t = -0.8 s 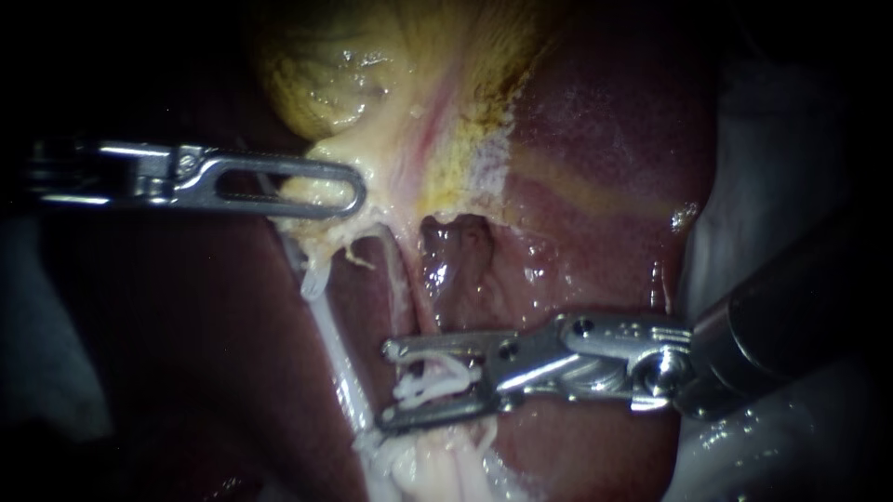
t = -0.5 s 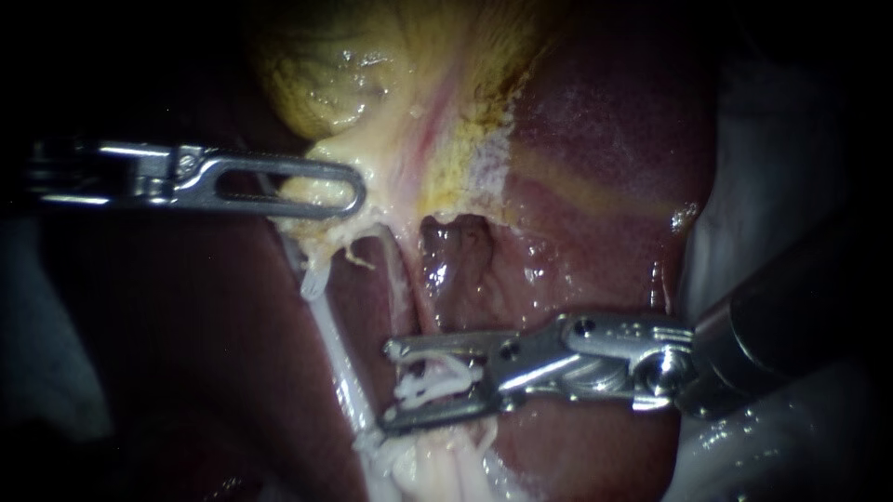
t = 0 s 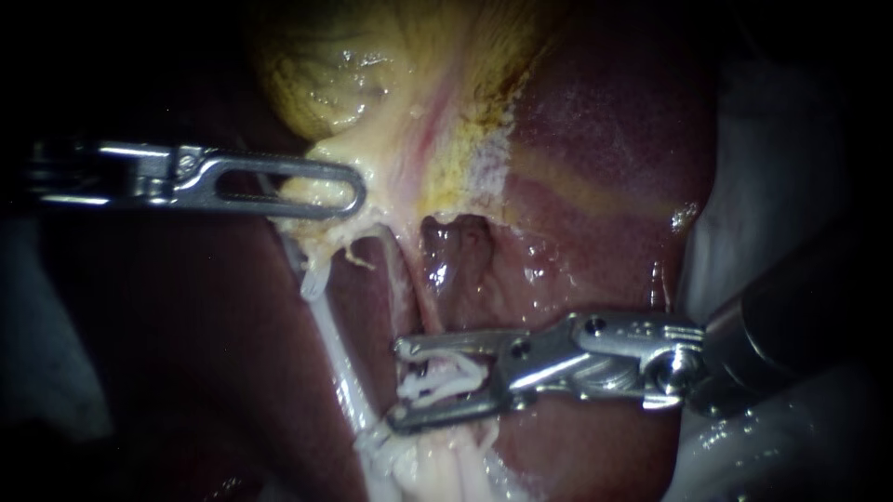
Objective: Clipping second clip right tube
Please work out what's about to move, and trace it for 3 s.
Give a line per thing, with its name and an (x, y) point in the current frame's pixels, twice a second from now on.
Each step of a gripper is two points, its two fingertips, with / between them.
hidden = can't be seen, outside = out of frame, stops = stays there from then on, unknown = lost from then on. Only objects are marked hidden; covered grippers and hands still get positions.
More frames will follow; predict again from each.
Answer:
white surgical clip: (442, 376) (462, 361) (453, 363) (439, 368) (418, 378) (410, 380) (409, 376)
right gripper: (396, 346)/(391, 423) (424, 330)/(403, 400) (415, 331)/(399, 404) (400, 335)/(389, 411) (373, 350)/(365, 426) (361, 363)/(358, 413) (357, 371)/(357, 385)

